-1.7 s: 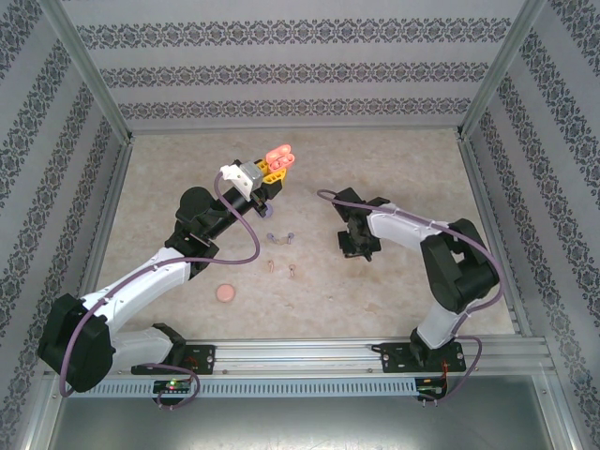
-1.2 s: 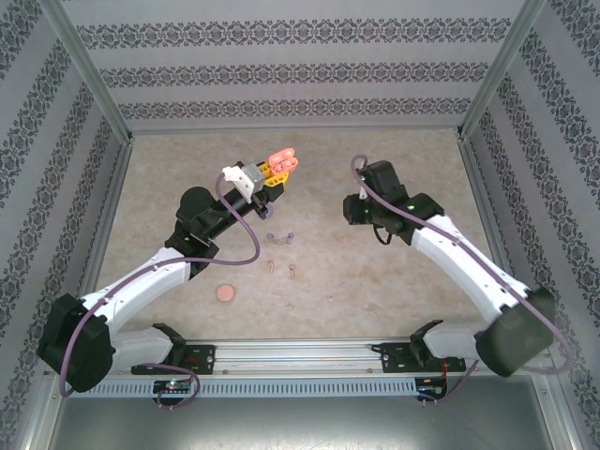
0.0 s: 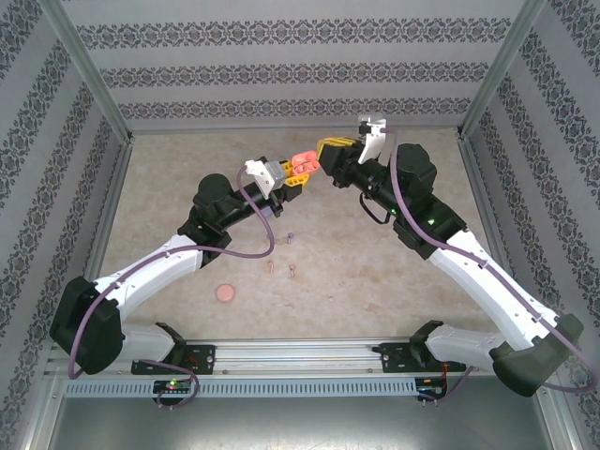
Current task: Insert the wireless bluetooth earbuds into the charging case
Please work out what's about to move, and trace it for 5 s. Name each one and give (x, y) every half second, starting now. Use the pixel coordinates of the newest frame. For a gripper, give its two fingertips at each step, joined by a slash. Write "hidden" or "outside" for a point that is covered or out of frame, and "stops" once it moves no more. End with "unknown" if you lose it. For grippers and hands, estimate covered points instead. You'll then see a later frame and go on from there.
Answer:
robot's right gripper: (319, 144)/(326, 142) (314, 153)/(320, 152) (310, 155)/(316, 154) (304, 161)/(310, 159) (305, 161)/(311, 159) (313, 154)/(318, 153) (313, 155)/(318, 153) (309, 159)/(314, 157) (307, 163)/(314, 160) (306, 164)/(318, 160) (308, 169)/(324, 163)

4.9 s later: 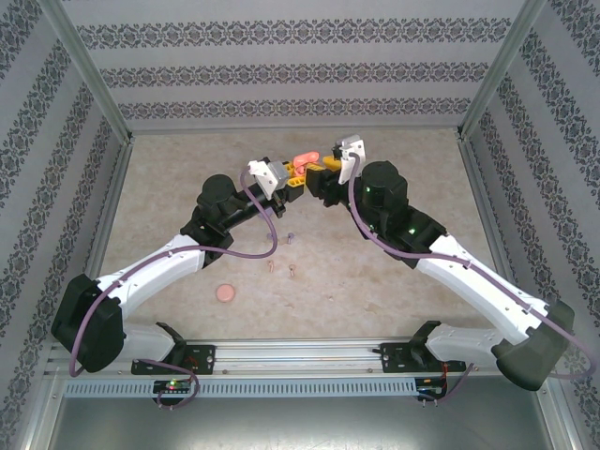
coral rectangular charging case: (307, 164) (308, 165) (309, 165) (309, 164) (310, 164) (315, 171) (319, 177) (325, 181) (341, 186) (344, 202) (345, 211)
coral earbud: hidden (316, 168) (315, 169) (316, 168) (316, 167) (321, 175) (323, 181) hidden hidden hidden hidden
robot's left gripper: (305, 169)/(309, 174) (307, 171)/(310, 176) (307, 172)/(311, 177) (307, 169)/(310, 174) (307, 168)/(311, 174) (312, 177)/(315, 182) (316, 182)/(319, 187) (322, 179)/(325, 184) (342, 191)/(346, 192) (350, 215)/(354, 215) (334, 214)/(348, 214)
robot's right gripper: (307, 168)/(323, 162) (309, 172)/(327, 165) (310, 179)/(328, 172) (314, 190)/(334, 182) (337, 176)/(358, 172) (331, 133)/(332, 133) (315, 159)/(316, 159) (355, 181)/(356, 181) (381, 200)/(396, 210) (384, 202)/(402, 214) (384, 201)/(404, 215)

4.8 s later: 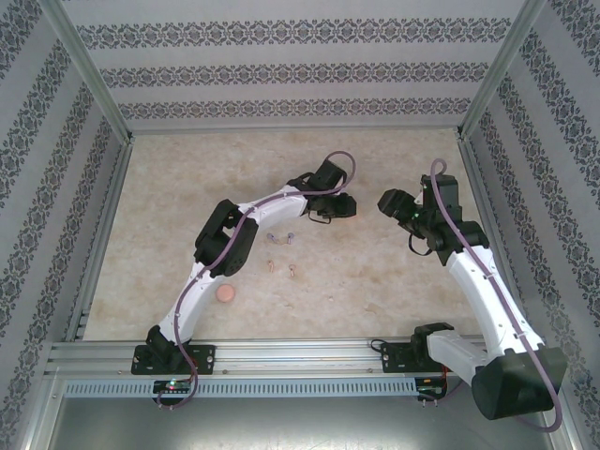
robot's left gripper: (344, 213)/(352, 212) (324, 213)/(344, 212) (310, 191)/(333, 193) (241, 175)/(273, 174) (178, 185)/(208, 169) (156, 193)/(180, 169) (148, 198)/(168, 171) (149, 199)/(167, 172) (149, 200)/(167, 173) (153, 200)/(170, 173) (163, 193)/(178, 167)
robot's right gripper: (385, 201)/(403, 214) (385, 203)/(407, 219) (390, 207)/(413, 222) (339, 235)/(365, 243) (255, 248)/(283, 250) (219, 273)/(246, 276) (214, 282)/(240, 284) (216, 287)/(240, 289) (216, 292)/(237, 293) (221, 291)/(236, 291) (232, 279)/(248, 278)

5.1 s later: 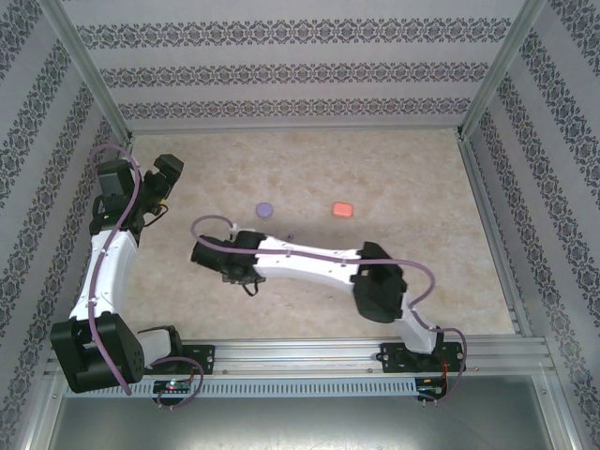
round pink charging case: hidden hidden (331, 201) (324, 198) (324, 198) (323, 198) (320, 197) (317, 196) (316, 195) (312, 194) (310, 197)
robot's left gripper: (165, 190)/(180, 164) (204, 189)/(218, 170) (269, 204)/(286, 197) (305, 203)/(316, 203) (311, 202)/(321, 201) (311, 199)/(322, 199) (314, 198)/(321, 198) (315, 197)/(319, 197) (316, 196)/(319, 196) (311, 193)/(313, 193) (308, 202)/(310, 202)
robot's right gripper: (237, 269)/(253, 269) (302, 219)/(317, 225) (327, 195)/(336, 206) (320, 190)/(328, 202) (323, 189)/(330, 202) (322, 190)/(329, 203) (316, 189)/(323, 201) (313, 189)/(321, 202) (311, 184)/(322, 203) (332, 166)/(348, 185) (323, 192)/(342, 197)

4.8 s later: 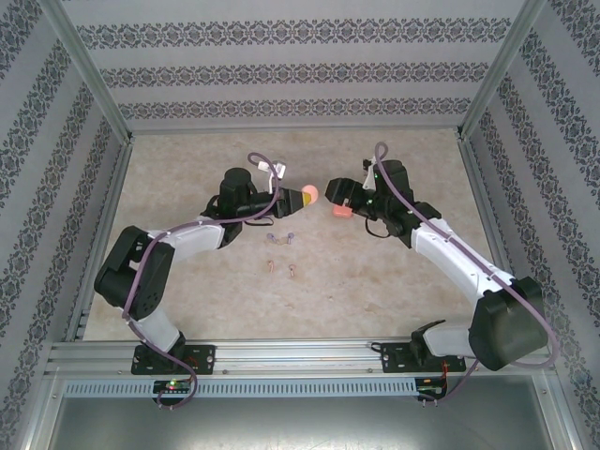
robot's right gripper: (328, 189)/(348, 198) (314, 194)/(332, 197) (318, 200)/(333, 203) (327, 205)/(341, 208) (324, 201)/(334, 203) (325, 196)/(333, 198) (325, 193)/(332, 195) (324, 195)/(330, 197) (323, 195)/(328, 197) (321, 191)/(325, 192) (324, 196)/(330, 198)

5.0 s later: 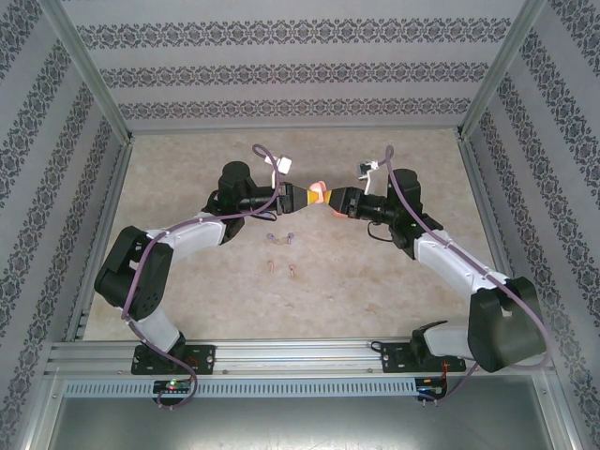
round pink charging case: (318, 192) (319, 192) (320, 191) (320, 188) (318, 191) (313, 207) (311, 209) (308, 205) (301, 200) (294, 194) (282, 183)
robot's left gripper: (316, 195)/(317, 196) (317, 195)/(318, 196) (318, 194)/(319, 195) (314, 194)/(321, 198) (301, 177)/(311, 186) (302, 196)/(309, 203) (304, 207)/(309, 212) (306, 210)/(309, 213) (307, 212)/(308, 213) (305, 211)/(306, 212) (283, 188)/(286, 190)
robot's right gripper: (324, 196)/(330, 197) (324, 197)/(328, 198) (324, 194)/(326, 195) (325, 191)/(326, 191) (327, 193)/(327, 193) (320, 209)/(321, 209) (319, 207)/(320, 207) (314, 205)/(315, 205) (314, 205)/(314, 205) (315, 201)/(326, 197) (316, 222)/(333, 219)

